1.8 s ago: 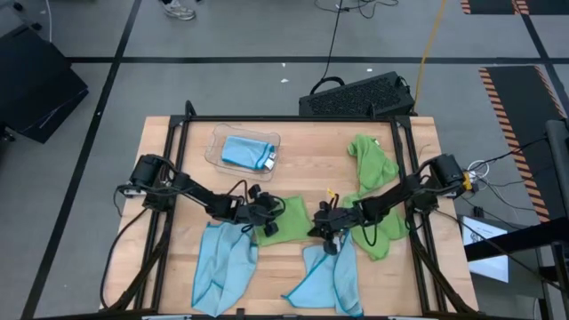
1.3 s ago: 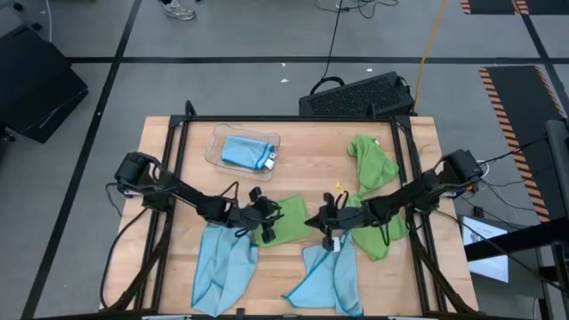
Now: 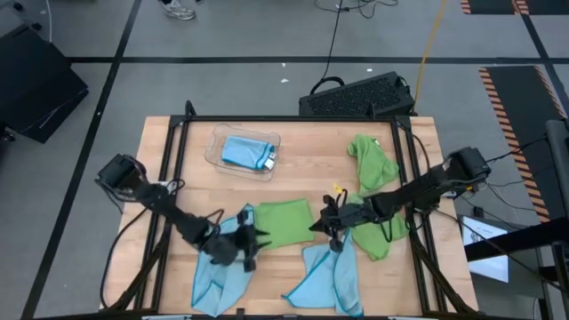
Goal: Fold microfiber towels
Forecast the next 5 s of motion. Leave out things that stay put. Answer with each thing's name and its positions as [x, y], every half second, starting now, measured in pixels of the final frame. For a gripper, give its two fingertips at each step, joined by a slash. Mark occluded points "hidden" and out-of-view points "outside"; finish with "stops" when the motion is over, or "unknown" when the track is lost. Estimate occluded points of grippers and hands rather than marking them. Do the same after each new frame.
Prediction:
robot's left gripper: [271, 236]/[272, 244] [272, 250]/[273, 258] [272, 234]/[274, 248] [271, 238]/[271, 242] [270, 238]/[270, 240] [276, 232]/[278, 242] [287, 230]/[288, 239] [271, 216]/[274, 225] [267, 207]/[269, 215] [269, 209]/[270, 213] [274, 204]/[275, 209]
robot's right gripper: [310, 230]/[310, 229] [312, 235]/[312, 233] [313, 235]/[313, 233] [314, 237]/[314, 234] [310, 240]/[309, 231] [315, 233]/[313, 223] [316, 232]/[310, 222] [316, 227]/[308, 221] [311, 225]/[302, 222] [302, 229]/[295, 226] [296, 221]/[295, 221]

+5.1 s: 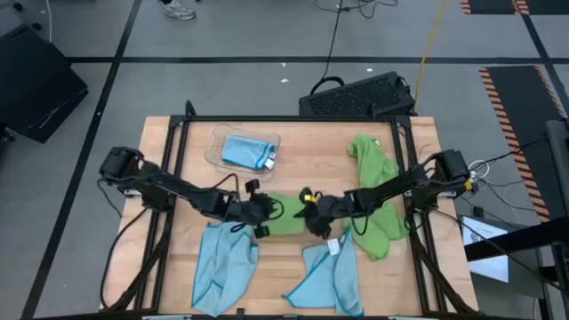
folded green microfiber towel: [280, 214] [280, 210] [280, 206] [274, 185] [260, 146] [254, 142] [247, 142] [242, 144] [239, 146] [240, 146] [254, 155]
robot's left gripper: [276, 205]/[277, 210] [279, 212]/[283, 229] [281, 201]/[284, 213] [270, 178]/[270, 179] [249, 130]/[249, 130] [250, 130]/[250, 130] [248, 130]/[248, 130] [241, 134]/[241, 134] [236, 140]/[236, 140] [231, 133]/[231, 133] [248, 141]/[248, 141]
robot's right gripper: [294, 217]/[294, 217] [292, 208]/[292, 207] [292, 207]/[292, 207] [289, 192]/[289, 187] [293, 186]/[293, 178] [265, 172]/[267, 165] [265, 162]/[267, 155] [272, 158]/[274, 154] [291, 163]/[292, 158] [296, 162]/[298, 158] [289, 160]/[291, 153]

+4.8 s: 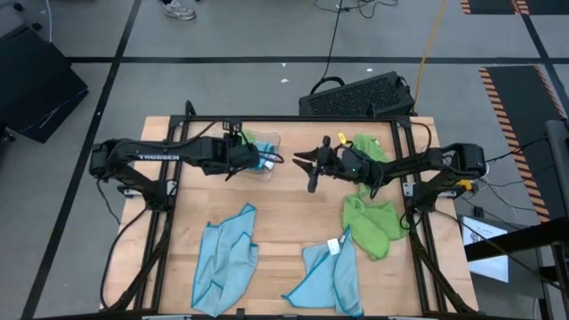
folded green microfiber towel: [242, 146] [271, 169] [275, 167] [274, 158] [273, 159] [271, 162] [270, 165] [273, 181] [274, 184] [271, 177] [271, 175]
robot's left gripper: [238, 137]/[238, 137] [269, 157]/[269, 157] [269, 154]/[268, 154] [269, 141]/[269, 141] [267, 133]/[267, 134] [262, 129]/[263, 132] [268, 146]/[268, 146] [274, 171]/[274, 171] [275, 168]/[275, 168] [271, 159]/[271, 160] [271, 158]/[271, 159]
robot's right gripper: [292, 159]/[294, 154] [284, 162]/[286, 150] [285, 165]/[285, 150] [282, 164]/[282, 157] [282, 162]/[282, 162] [282, 162]/[282, 162] [294, 181]/[293, 174] [299, 180]/[296, 160] [276, 184]/[276, 165] [280, 178]/[279, 160] [272, 179]/[272, 160]

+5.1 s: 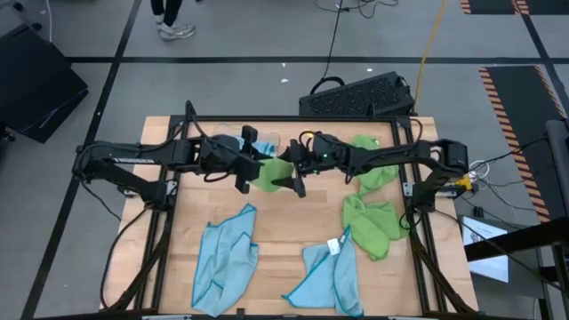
folded green microfiber towel: [271, 174] [274, 171] [277, 168] [278, 169] [277, 173] [277, 175] [278, 175] [277, 172] [266, 163] [255, 153] [250, 149]
robot's left gripper: [273, 158]/[272, 158] [271, 156]/[271, 158] [249, 149]/[248, 162] [270, 149]/[272, 171] [276, 157]/[274, 179] [270, 155]/[269, 170] [280, 163]/[276, 188] [276, 164]/[275, 170] [260, 159]/[260, 160] [246, 152]/[246, 153] [237, 156]/[237, 156]
robot's right gripper: [271, 181]/[270, 163] [271, 173]/[270, 172] [280, 172]/[280, 172] [282, 173]/[282, 173] [283, 177]/[283, 177] [284, 179]/[284, 178] [284, 178]/[284, 178] [284, 178]/[284, 177] [292, 176]/[293, 167] [307, 187]/[307, 178] [318, 191]/[318, 182]

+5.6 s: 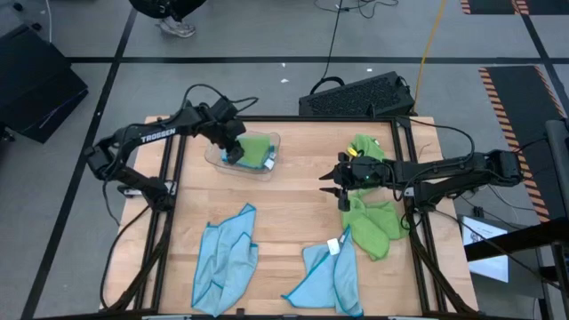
robot's left gripper: [242, 152]/[243, 153] [235, 143]/[238, 148] [226, 127]/[234, 137] [244, 135]/[246, 138] [242, 141]/[242, 142] [244, 130]/[244, 131] [253, 145]/[253, 145] [254, 135]/[254, 136] [263, 170]/[264, 171] [282, 229]/[282, 231] [301, 276]/[302, 282]
robot's right gripper: [319, 188]/[319, 180] [319, 188]/[319, 179] [318, 188]/[319, 179] [318, 187]/[318, 179] [318, 187]/[318, 179] [318, 188]/[318, 179] [317, 187]/[318, 178] [317, 187]/[318, 178] [319, 199]/[320, 191] [321, 233]/[320, 225] [327, 252]/[326, 243]

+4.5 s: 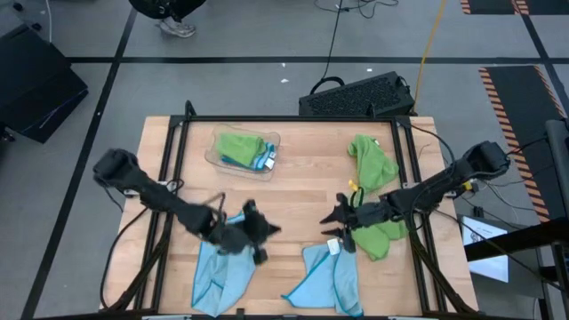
unfolded blue towel with white tag: [328, 278] [328, 278] [328, 278] [328, 278] [328, 278] [328, 278] [319, 271] [304, 258] [300, 254] stops
robot's left gripper: [282, 229]/[282, 231] [301, 276]/[302, 282] [305, 275]/[308, 288] [303, 271]/[306, 283] [305, 270]/[310, 286] [308, 276]/[308, 281] [301, 268]/[301, 268] [291, 245]/[291, 246] [285, 241]/[285, 242] [283, 240]/[283, 245] [277, 247]/[277, 248]
robot's right gripper: [321, 233]/[320, 225] [327, 252]/[326, 243] [330, 259]/[329, 249] [330, 258]/[329, 249] [330, 258]/[329, 249] [330, 257]/[328, 248] [329, 255]/[328, 245] [322, 249]/[322, 237] [311, 239]/[310, 227] [304, 242]/[303, 230] [300, 246]/[298, 234]

